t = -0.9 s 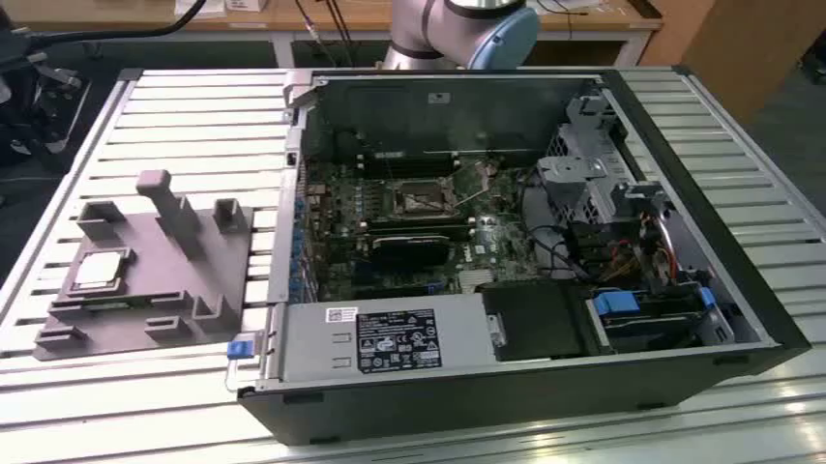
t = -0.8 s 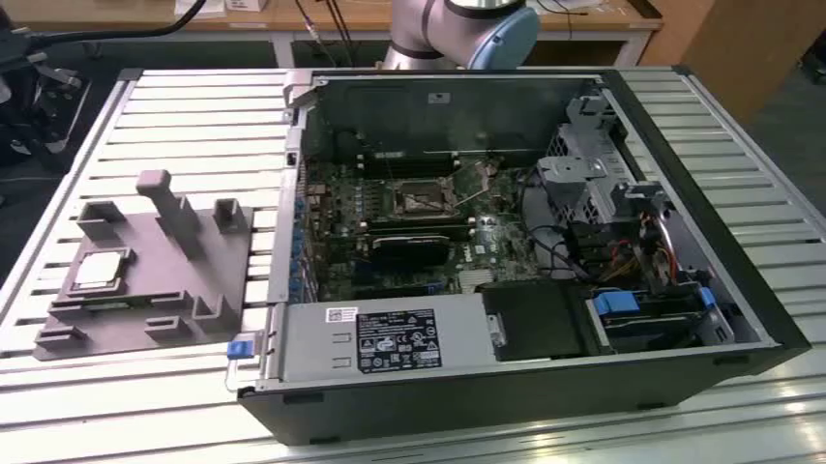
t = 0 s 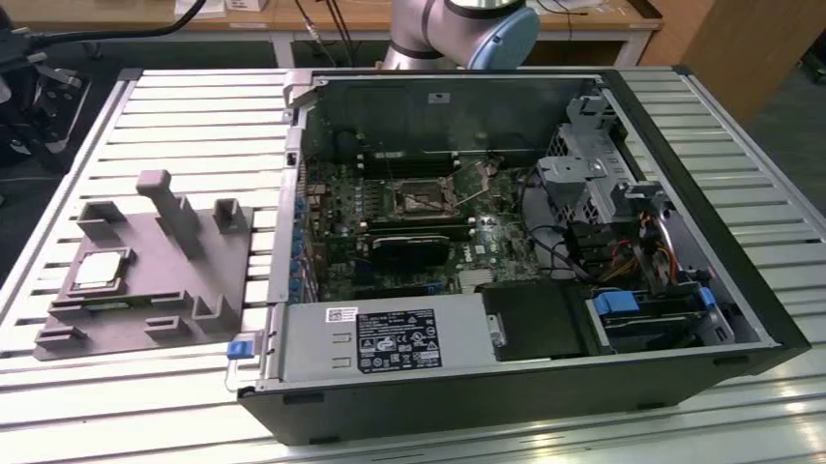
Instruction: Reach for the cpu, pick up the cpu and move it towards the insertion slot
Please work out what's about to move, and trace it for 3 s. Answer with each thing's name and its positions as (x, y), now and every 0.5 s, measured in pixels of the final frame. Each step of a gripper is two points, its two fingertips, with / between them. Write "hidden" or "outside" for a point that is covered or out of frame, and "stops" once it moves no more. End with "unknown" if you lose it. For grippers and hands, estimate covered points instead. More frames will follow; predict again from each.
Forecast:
gripper: (75, 168)/(75, 168) (76, 170)/(76, 170) (78, 175)/(77, 175) (79, 180)/(79, 180) (81, 185)/(81, 185) (84, 191)/(84, 191) (88, 197)/(87, 197)

